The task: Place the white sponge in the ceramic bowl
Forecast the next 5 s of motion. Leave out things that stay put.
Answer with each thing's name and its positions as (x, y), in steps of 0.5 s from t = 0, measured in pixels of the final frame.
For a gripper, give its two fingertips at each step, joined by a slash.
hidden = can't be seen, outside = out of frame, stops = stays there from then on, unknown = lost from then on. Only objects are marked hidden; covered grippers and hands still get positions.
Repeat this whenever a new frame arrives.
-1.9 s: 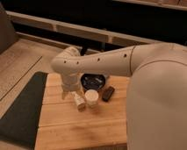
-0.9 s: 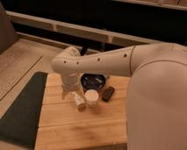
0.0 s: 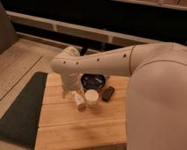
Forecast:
robot's right gripper: (66, 97)/(84, 95) (69, 81)/(86, 77) (70, 83)/(86, 74) (73, 85)/(88, 75) (99, 78)/(113, 72) (104, 77)/(118, 71) (108, 79)/(122, 74) (114, 74)/(125, 67) (114, 74)/(122, 66) (116, 73)/(123, 64) (114, 72)/(120, 63)

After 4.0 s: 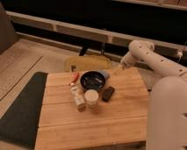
blue-grey sponge: (103, 75) (103, 75) (103, 75) (103, 75) (103, 74) (103, 74) (102, 74) (101, 74) (101, 74) (104, 70) (105, 63)
robot's right gripper: (114, 74)/(122, 66) (116, 73)/(123, 64) (114, 72)/(120, 63) (112, 72)/(118, 63) (109, 75)/(114, 66) (106, 77)/(111, 68) (105, 78)/(109, 70) (104, 80)/(108, 72) (106, 78)/(108, 76) (111, 72)/(111, 71) (110, 64)/(111, 63)

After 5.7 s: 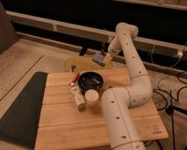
blue-grey sponge: (99, 59) (99, 58) (99, 58) (99, 58) (98, 57) (91, 62) (89, 67) (88, 70) stops
robot's right gripper: (106, 61)/(107, 60) (107, 60)/(107, 60) (106, 60)/(107, 60) (106, 61)/(107, 60) (104, 59)/(104, 59) (98, 65)/(98, 64) (96, 68)/(96, 68) (94, 70)/(94, 70) stops

